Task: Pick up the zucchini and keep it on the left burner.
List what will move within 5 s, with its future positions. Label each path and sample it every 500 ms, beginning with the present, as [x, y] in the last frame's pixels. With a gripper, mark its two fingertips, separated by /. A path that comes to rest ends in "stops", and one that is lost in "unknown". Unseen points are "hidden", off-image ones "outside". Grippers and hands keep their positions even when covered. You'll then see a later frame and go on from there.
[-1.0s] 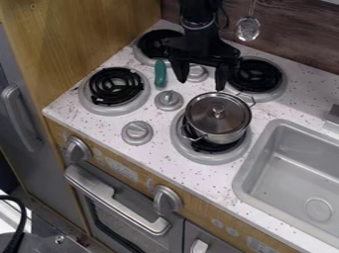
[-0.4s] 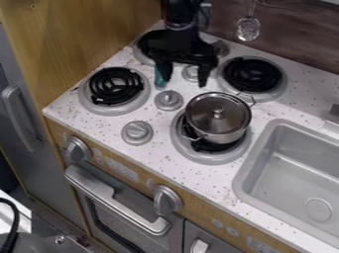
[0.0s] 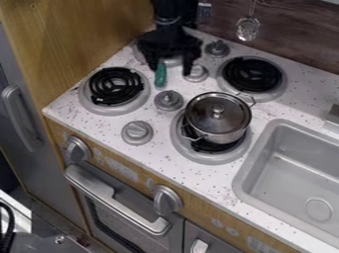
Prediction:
green toy zucchini: [160, 73] [162, 73] [164, 72] [166, 71] [165, 69] [165, 69] [165, 69] [166, 68] [166, 68] [165, 69] [163, 74]
black robot gripper: [154, 71]/[186, 76] [156, 76]/[184, 79] [158, 82]/[181, 83] [159, 87]/[180, 87] [155, 89]/[180, 89] [155, 69]/[182, 71] [153, 60]/[180, 64] [146, 66]/[171, 71] [148, 75]/[170, 80] [154, 81]/[169, 84] [154, 87]/[168, 90]

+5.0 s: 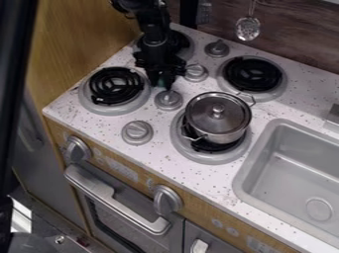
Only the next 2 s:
green toy zucchini: [163, 74] [134, 73] [124, 73] [118, 74] [114, 75]
black robot gripper: [154, 87]/[168, 90] [125, 85]/[141, 89] [116, 73]/[136, 78] [111, 59]/[137, 65] [108, 51]/[137, 58]

